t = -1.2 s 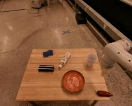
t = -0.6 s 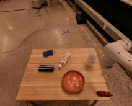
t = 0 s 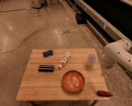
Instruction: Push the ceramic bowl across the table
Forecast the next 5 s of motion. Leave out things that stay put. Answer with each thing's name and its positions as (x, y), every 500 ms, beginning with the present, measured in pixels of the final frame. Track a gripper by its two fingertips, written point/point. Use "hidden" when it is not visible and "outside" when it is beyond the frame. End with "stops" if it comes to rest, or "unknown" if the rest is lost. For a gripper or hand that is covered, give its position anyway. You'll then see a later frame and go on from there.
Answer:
orange ceramic bowl: (73, 81) (73, 81) (73, 81) (73, 81) (73, 81) (73, 81) (73, 81) (71, 82) (68, 83) (65, 85) (62, 87)
robot's right gripper: (102, 75)/(98, 63) (102, 75)/(98, 63) (101, 75)/(98, 63) (98, 77)/(94, 65) (94, 80)/(91, 68) (91, 83)/(87, 72) (89, 85)/(84, 75) (85, 86)/(80, 75) (81, 86)/(76, 76) (77, 87)/(73, 77) (75, 88)/(70, 78)

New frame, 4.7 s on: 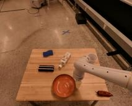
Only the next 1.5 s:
orange ceramic bowl: (64, 86) (61, 87) (57, 90) (53, 92)
robot's right gripper: (76, 87)/(72, 77) (73, 89)/(69, 78) (70, 91)/(66, 80) (66, 94)/(63, 83)

